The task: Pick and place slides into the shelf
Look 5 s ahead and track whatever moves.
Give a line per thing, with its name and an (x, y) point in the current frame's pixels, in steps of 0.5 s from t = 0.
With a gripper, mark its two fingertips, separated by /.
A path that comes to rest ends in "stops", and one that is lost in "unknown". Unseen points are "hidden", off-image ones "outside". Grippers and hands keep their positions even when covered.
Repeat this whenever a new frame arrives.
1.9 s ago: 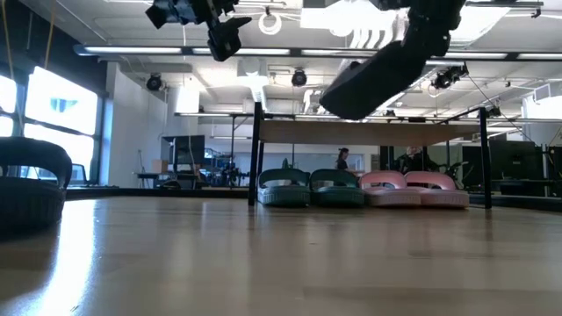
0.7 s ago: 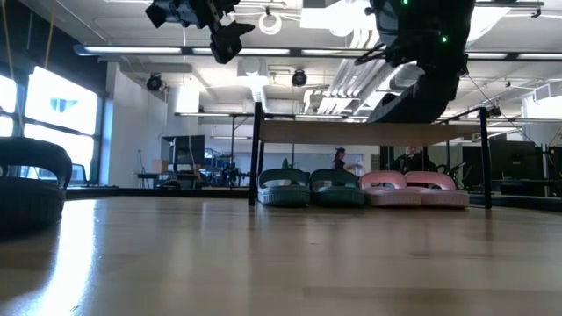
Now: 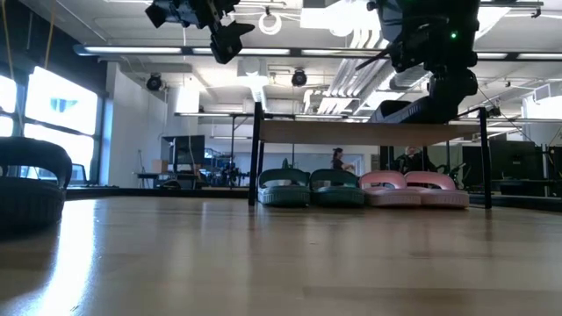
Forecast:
robot's left gripper: (252, 25)/outside (252, 26)/outside (248, 40)/(240, 4) (203, 79)/(207, 45) (105, 109)/(117, 79) (27, 157)/(46, 129) (22, 178)/(45, 148) (7, 172)/(35, 137) (11, 173)/(31, 132) (31, 166)/(37, 150) (38, 155)/(38, 153)
robot's right gripper: (445, 117)/(444, 104) (441, 126)/(436, 113) (439, 122)/(434, 108) (431, 85)/(426, 74) (375, 15)/(365, 22) (378, 51)/(366, 56) (375, 50)/(363, 55) stops

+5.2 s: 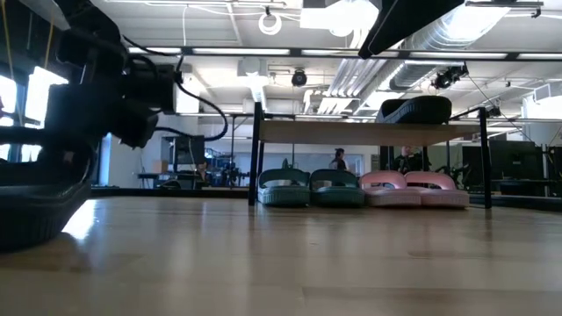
black slide sandal: (28, 192) (146, 118) (263, 45) (266, 41) (268, 37) (268, 31) (268, 36) (270, 40) (276, 39) (286, 31) (297, 24)
robot's left gripper: (47, 148)/(47, 147) (144, 91)/(144, 91) (223, 13)/(223, 13) (238, 26)/(238, 26) (235, 17)/(235, 17) (234, 12)/(234, 12) (235, 16)/(235, 16) (236, 23)/(236, 16) (251, 40)/(247, 15) (260, 44)/(257, 8) (250, 68)/(254, 39)
robot's right gripper: (371, 53)/(361, 57) (349, 26)/(336, 29) (345, 36)/(334, 0) (368, 13)/outside (354, 42)/outside (337, 65)/(324, 27) (317, 60)/(310, 40) (318, 49)/(316, 43) (319, 49)/(317, 42) (327, 37)/(325, 30) (336, 22)/(335, 15)

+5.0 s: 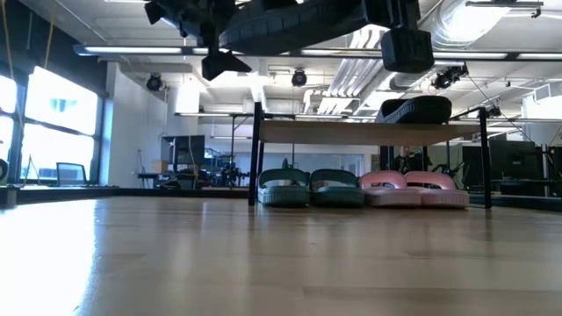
black slide sandal: (297, 24) (295, 32) (312, 38) (337, 13) (349, 43) (370, 88) (369, 97) (364, 106) (363, 108) stops
robot's left gripper: (250, 68)/(254, 39) (242, 77)/(248, 52) (228, 88)/(236, 66) (226, 89)/(233, 67) (226, 89)/(233, 67) (230, 87)/(236, 63) (237, 83)/(242, 59) (236, 84)/(241, 60) (234, 86)/(239, 61) (231, 88)/(236, 65) (237, 78)/(236, 51)
robot's right gripper: (336, 22)/(335, 15) (330, 31)/(329, 24) (330, 41)/(330, 36) outside (343, 29)/(345, 25) (389, 78)/(390, 76) (377, 94)/(378, 91) (375, 106)/(377, 100) (368, 115)/(373, 103) (355, 99)/(361, 89) (380, 33)/(386, 25)

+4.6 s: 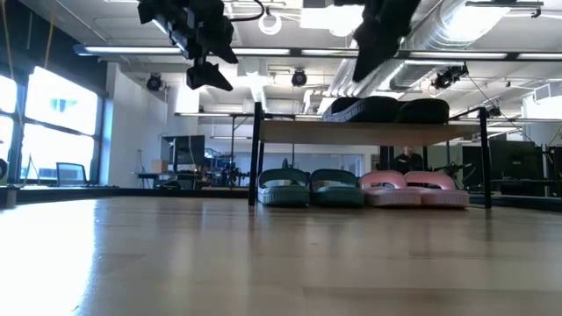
robot's left gripper: (231, 88)/(236, 65) (239, 75)/(236, 47) (244, 61)/(231, 31) (240, 70)/(227, 42) (235, 83)/(221, 57) stops
robot's right gripper: (354, 85)/(360, 75) (393, 32)/(400, 26) (416, 78)/(416, 69) (408, 94)/(406, 85) (408, 100)/(407, 92) (404, 113)/(404, 106) (399, 116)/(399, 116) (386, 112)/(386, 112) stops

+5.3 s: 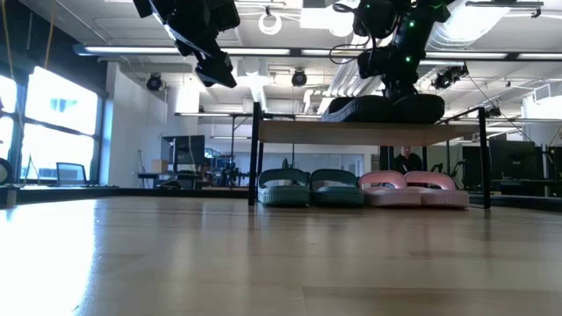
robot's left gripper: (234, 84)/(220, 57) (234, 84)/(220, 57) (233, 85)/(220, 58) (233, 85)/(223, 57) (232, 90)/(226, 64) (266, 58)/(263, 50) outside outside outside outside (139, 20)/(139, 20)
robot's right gripper: (387, 115)/(386, 108) (384, 113)/(383, 106) (394, 105)/(394, 99) (397, 91)/(398, 86) (404, 64)/(405, 66) (401, 4)/(401, 5) outside outside outside outside outside

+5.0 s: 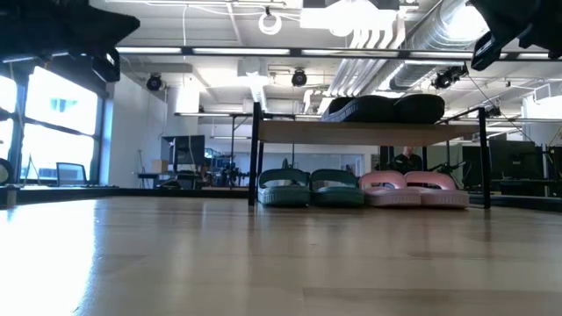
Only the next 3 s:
robot's left gripper: (139, 20)/(139, 20) (147, 65)/(147, 65) (150, 74)/(150, 74) stops
robot's right gripper: outside (458, 20)/(458, 20) (447, 76)/(447, 76) stops

